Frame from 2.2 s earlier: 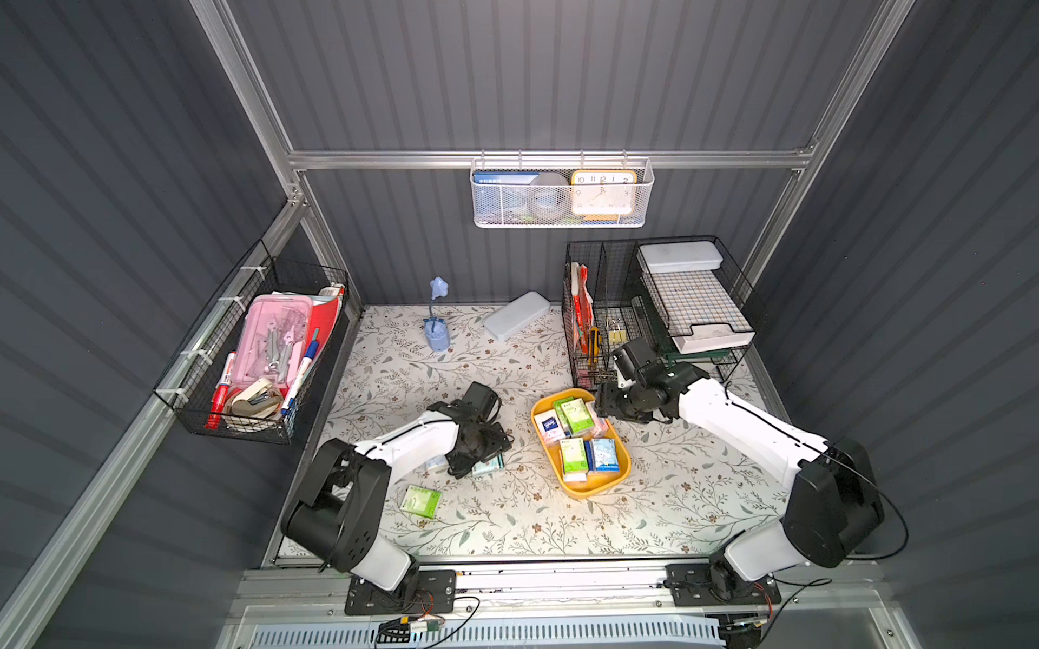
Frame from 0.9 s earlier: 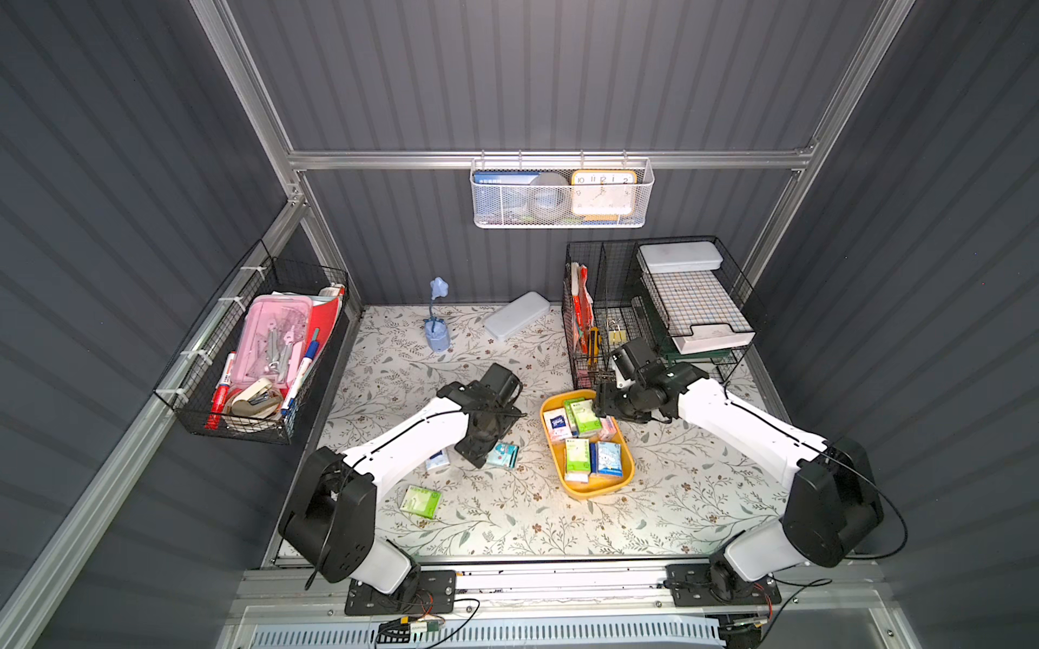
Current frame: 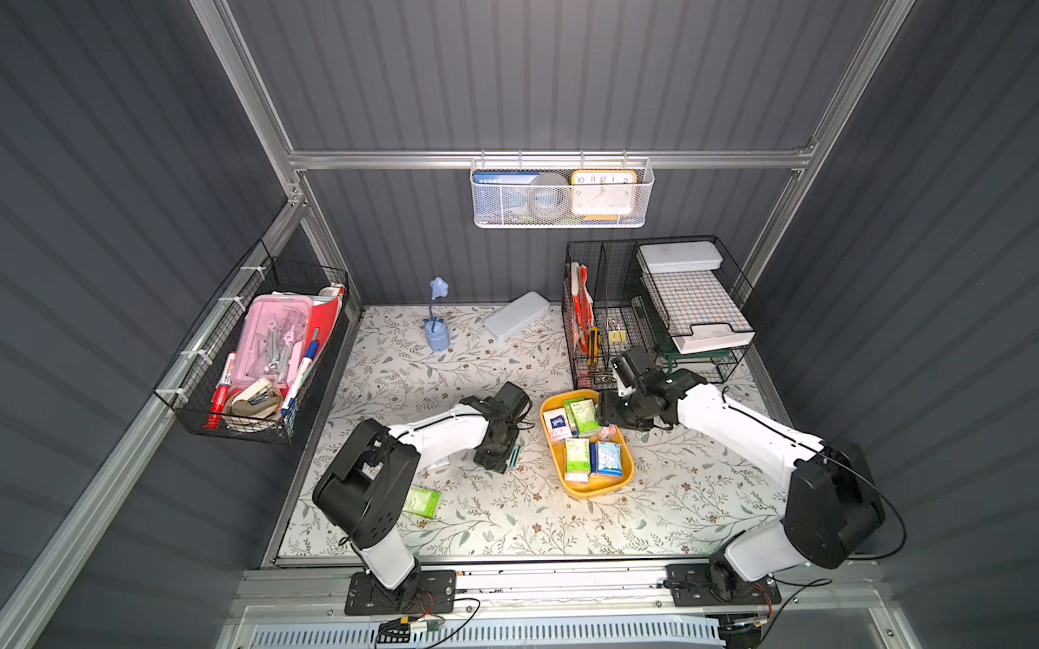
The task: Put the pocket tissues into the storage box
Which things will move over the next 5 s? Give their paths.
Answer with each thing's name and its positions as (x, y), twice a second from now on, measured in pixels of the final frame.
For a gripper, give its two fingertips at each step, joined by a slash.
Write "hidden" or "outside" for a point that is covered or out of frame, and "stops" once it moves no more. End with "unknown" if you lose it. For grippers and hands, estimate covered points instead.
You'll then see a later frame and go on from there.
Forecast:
teal tissue pack: (505, 454) (508, 445) (538, 426) (565, 424) stops
white and blue tissue pack: (435, 456) (435, 456) hidden hidden hidden (435, 456) (435, 456) (435, 456) (437, 458) (471, 438) (506, 418)
robot's left gripper: (498, 466)/(507, 444) (499, 451)/(508, 438) (548, 413)/(564, 406) (556, 420)/(572, 415) (548, 427)/(576, 420) (485, 409)/(515, 396) (431, 452)/(468, 439) (417, 459)/(454, 445) (425, 459)/(454, 447) (434, 454)/(448, 448) (489, 410)/(505, 406)
robot's right gripper: (596, 412)/(620, 415) (598, 409)/(622, 412) (605, 404)/(629, 408) (608, 403)/(632, 407) (609, 404)/(633, 409) (608, 402)/(632, 407) (608, 403)/(632, 407) (608, 403)/(632, 407) (609, 405)/(633, 409) (611, 404)/(635, 408) (619, 412)/(643, 417)

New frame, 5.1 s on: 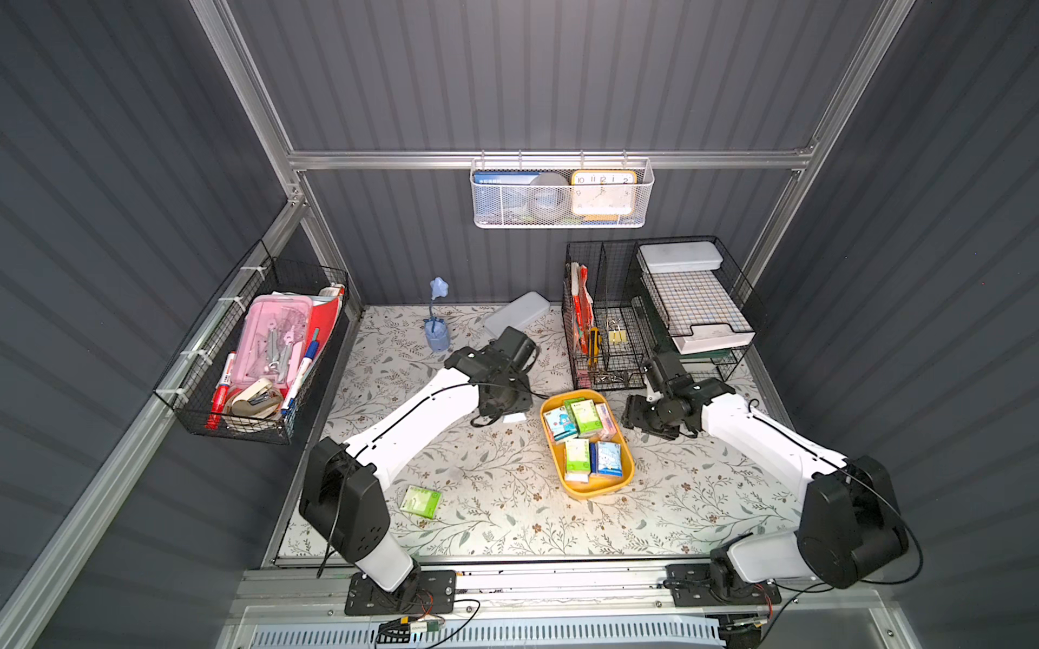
white and blue tissue pack: (513, 414) (548, 429) (583, 445) (610, 457) stops
green tissue pack: (420, 501) (420, 501) (420, 501) (420, 501) (420, 501) (420, 501) (420, 501) (422, 502) (430, 482) (441, 447) (529, 435)
robot's left gripper: (506, 407)/(522, 403) (574, 441)/(590, 438) (600, 453)/(617, 450) (592, 456)/(626, 449) (539, 440)/(573, 422) (437, 496)/(460, 457) (412, 498)/(438, 461) (413, 519)/(439, 482) (419, 512)/(431, 493) (431, 453)/(442, 440) (515, 436)/(531, 429)

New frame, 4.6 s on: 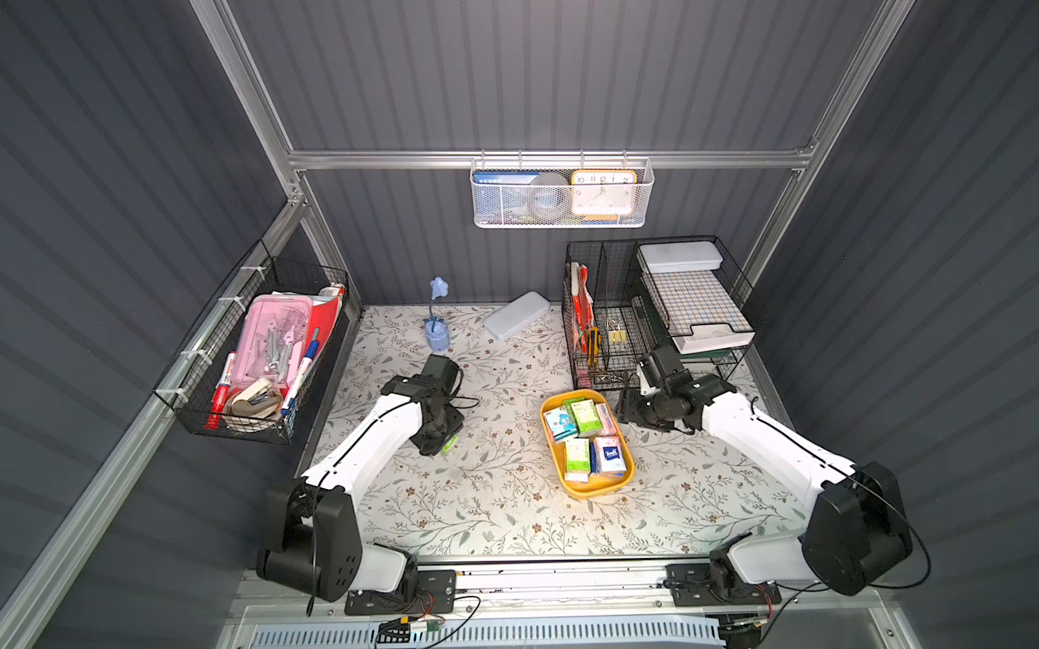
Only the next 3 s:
green tissue pack: (443, 440) (550, 433) (575, 458) stops
robot's left gripper: (438, 446)/(450, 433) (536, 435)/(553, 428) (572, 463)/(592, 461) (568, 456)/(602, 455) (511, 377)/(553, 371) (417, 372)/(456, 368) (413, 386)/(450, 384)
robot's right gripper: (616, 409)/(640, 413) (615, 410)/(639, 415) (619, 406)/(643, 411) (631, 401)/(659, 408) (681, 392)/(712, 398) (682, 389)/(720, 399) (678, 384)/(716, 392)

